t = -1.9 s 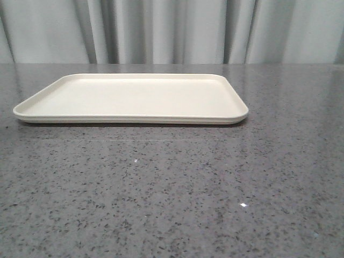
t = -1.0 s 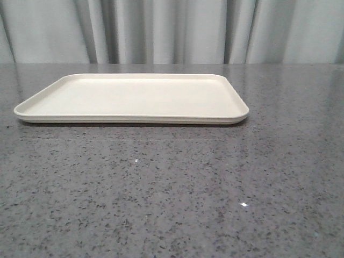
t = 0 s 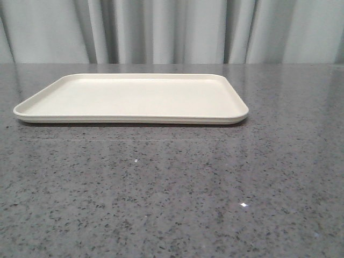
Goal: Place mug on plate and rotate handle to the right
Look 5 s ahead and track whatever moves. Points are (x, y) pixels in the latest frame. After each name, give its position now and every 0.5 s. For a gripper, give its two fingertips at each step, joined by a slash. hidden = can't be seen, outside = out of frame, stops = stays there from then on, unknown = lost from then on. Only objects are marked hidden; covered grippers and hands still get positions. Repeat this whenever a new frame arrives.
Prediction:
white smiley mug with black handle: hidden hidden hidden hidden hidden hidden hidden hidden (118, 18) (135, 45) (135, 63)
left gripper: outside outside outside outside outside outside outside outside outside (106, 38)/(111, 36) (108, 56)/(114, 54)

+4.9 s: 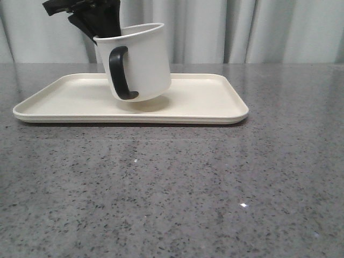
white smiley mug with black handle: (135, 62) (135, 67) (137, 71) (138, 72) (138, 72) (139, 72) (140, 74) stops
left gripper: (108, 55)/(113, 53) (110, 60)/(115, 58) (111, 64)/(117, 62) (112, 66)/(118, 63) (113, 66)/(118, 64) (112, 67)/(121, 64) (111, 68)/(127, 64) (113, 64)/(130, 59) (113, 52)/(133, 47) (104, 27)/(127, 23) outside

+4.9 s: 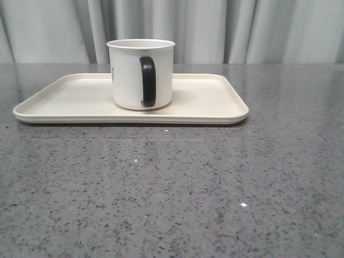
right gripper: outside outside outside outside outside outside outside (155, 6)/(175, 15) (155, 16)/(176, 23) (154, 41)/(176, 48) (147, 46)/(170, 53)

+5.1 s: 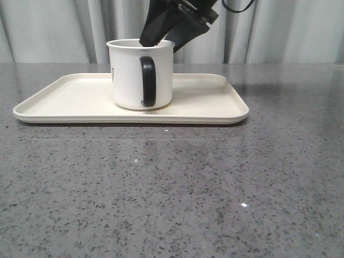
white smiley mug with black handle: (141, 74) (141, 74) (146, 69) (151, 52) (156, 35) (153, 49) (151, 62) (145, 73) (146, 73) (145, 73) (143, 74)
right gripper: (145, 46)/(168, 53) (146, 55)/(169, 61) (156, 52)/(160, 54) (153, 35)/(157, 36) (150, 18)/(154, 19) (146, 31)/(149, 31) (141, 43)/(145, 42) (134, 53)/(138, 52) stops

